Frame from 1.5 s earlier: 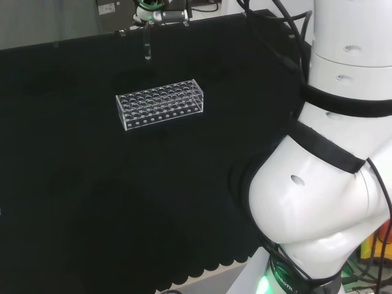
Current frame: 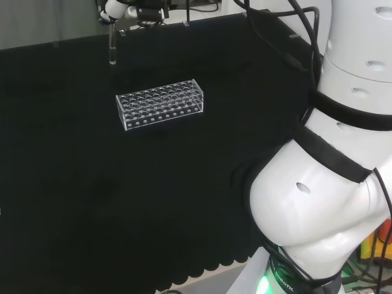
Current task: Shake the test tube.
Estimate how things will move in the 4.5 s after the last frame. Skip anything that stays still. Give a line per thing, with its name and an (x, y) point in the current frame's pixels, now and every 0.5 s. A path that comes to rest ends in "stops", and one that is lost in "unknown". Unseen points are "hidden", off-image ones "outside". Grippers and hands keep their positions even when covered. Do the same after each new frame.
clear test tube: (113, 44) (147, 41) (189, 37) (205, 36) (183, 39) (143, 44) (146, 45) (189, 43) (213, 40) (182, 43)
robot's hand: (107, 16) (138, 15) (187, 11) (209, 11) (174, 16) (135, 17) (133, 18) (183, 19) (206, 17) (174, 19)

